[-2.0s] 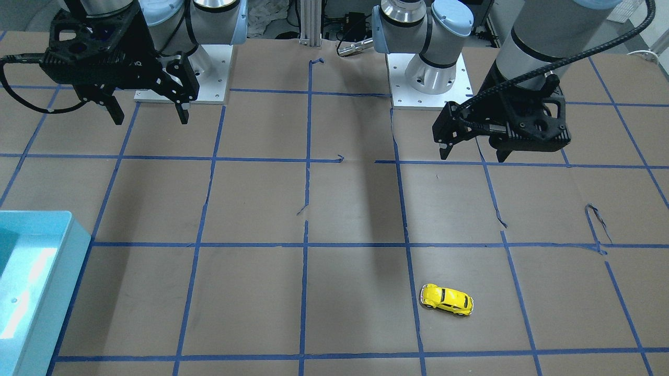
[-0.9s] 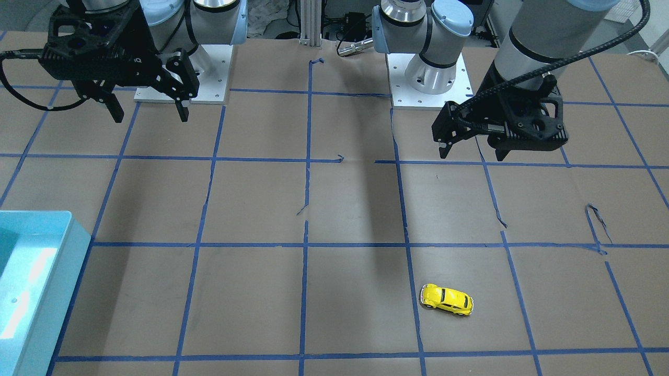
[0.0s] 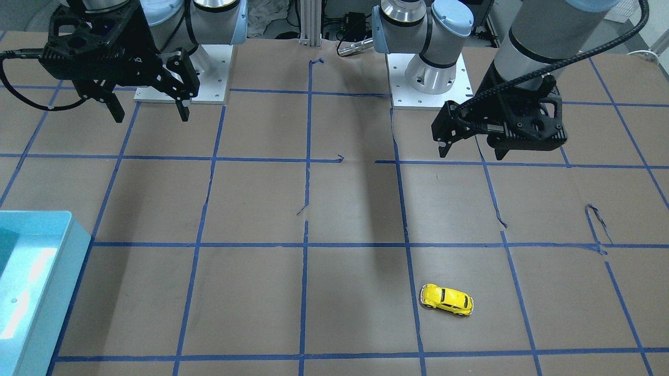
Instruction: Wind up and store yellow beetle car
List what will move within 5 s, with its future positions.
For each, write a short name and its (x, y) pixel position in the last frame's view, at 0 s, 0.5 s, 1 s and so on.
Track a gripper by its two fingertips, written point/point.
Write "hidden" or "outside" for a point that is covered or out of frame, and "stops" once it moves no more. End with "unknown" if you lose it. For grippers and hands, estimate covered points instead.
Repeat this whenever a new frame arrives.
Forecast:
robot's left gripper: (493, 156)/(443, 155) (493, 156)/(442, 154) (491, 158)/(441, 156) (493, 163)/(444, 161) (494, 166)/(444, 164) (494, 170)/(445, 169) (495, 176)/(446, 176) (491, 204)/(452, 223) (477, 233)/(462, 271) (460, 256)/(454, 295) (450, 261)/(444, 299)

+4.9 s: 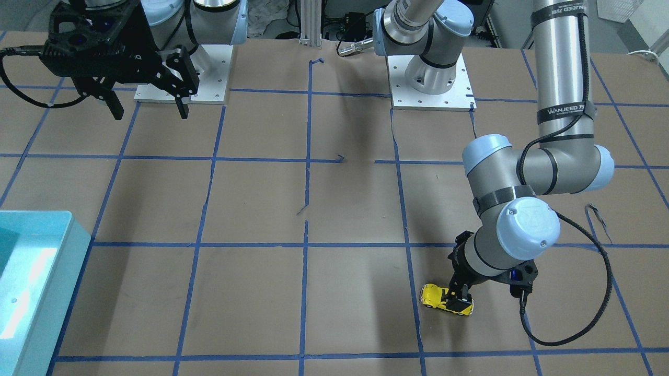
yellow beetle toy car: (446, 300) (446, 300) (446, 300) (430, 299) (413, 298) (399, 296) (409, 292) (418, 287) (438, 288) (461, 291) (481, 293)
robot's left gripper: (451, 260)/(446, 298) (450, 272)/(445, 311) (449, 277)/(444, 314) (449, 288)/(447, 307) (428, 292)/(429, 311) (396, 286)/(400, 306) (407, 277)/(410, 296) (419, 278)/(419, 297) (434, 281)/(435, 300) (458, 285)/(460, 304) (480, 285)/(482, 304)

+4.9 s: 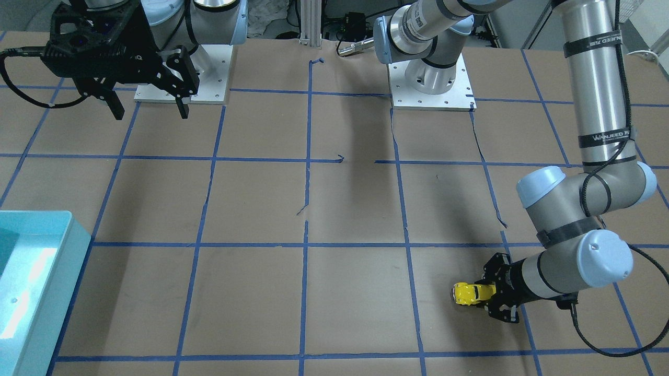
yellow beetle toy car: (478, 294) (491, 293) (505, 292) (521, 290) (515, 288) (453, 285) (391, 282) (318, 278) (228, 274) (198, 272) (185, 272)
robot's left gripper: (475, 286)/(477, 304) (492, 285)/(495, 304) (508, 284)/(512, 303) (522, 282)/(525, 300) (530, 284)/(536, 307) (539, 280)/(550, 318) (541, 276)/(546, 315) (557, 262)/(541, 297) (561, 226)/(516, 242) (544, 203)/(493, 208) (519, 175)/(468, 173)
robot's right gripper: (184, 119)/(126, 120) (185, 119)/(126, 121) (185, 119)/(126, 121) (186, 119)/(128, 121) (186, 119)/(128, 121) (186, 119)/(128, 121) (186, 119)/(128, 121) (186, 119)/(128, 121) (186, 119)/(128, 121) (188, 122)/(130, 130) (186, 171)/(139, 199)

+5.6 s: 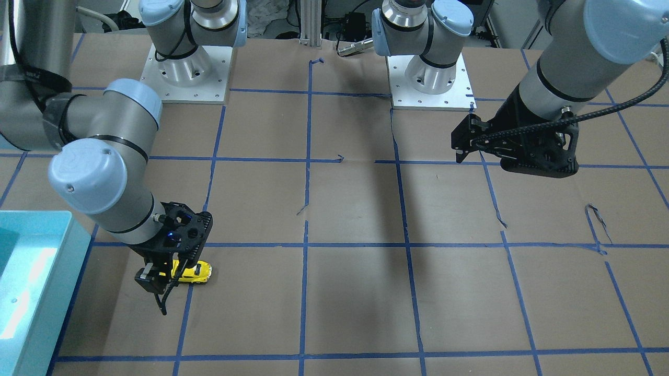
yellow beetle toy car: (185, 272) (185, 272) (184, 272) (182, 273) (148, 274) (87, 274) (26, 275) (13, 272) (21, 270) (21, 277) (21, 282)
robot's right gripper: (194, 238)/(176, 280) (191, 253)/(181, 293) (189, 251)/(181, 288) (188, 260)/(183, 281) (151, 254)/(144, 275) (11, 243)/outside outside (21, 261)/(12, 280) (11, 265)/outside (19, 235)/outside (107, 201)/(69, 243)

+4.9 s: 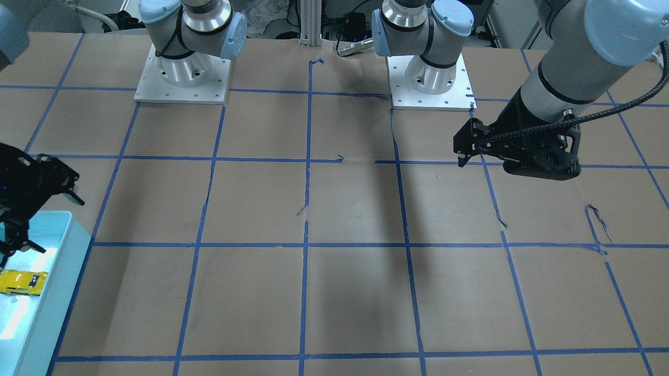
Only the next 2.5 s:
robot's right gripper: (80, 209)/(44, 252) (198, 171)/(151, 201) (212, 143)/(154, 151) (213, 144)/(156, 146) (210, 142)/(155, 143) (206, 142)/(150, 143)

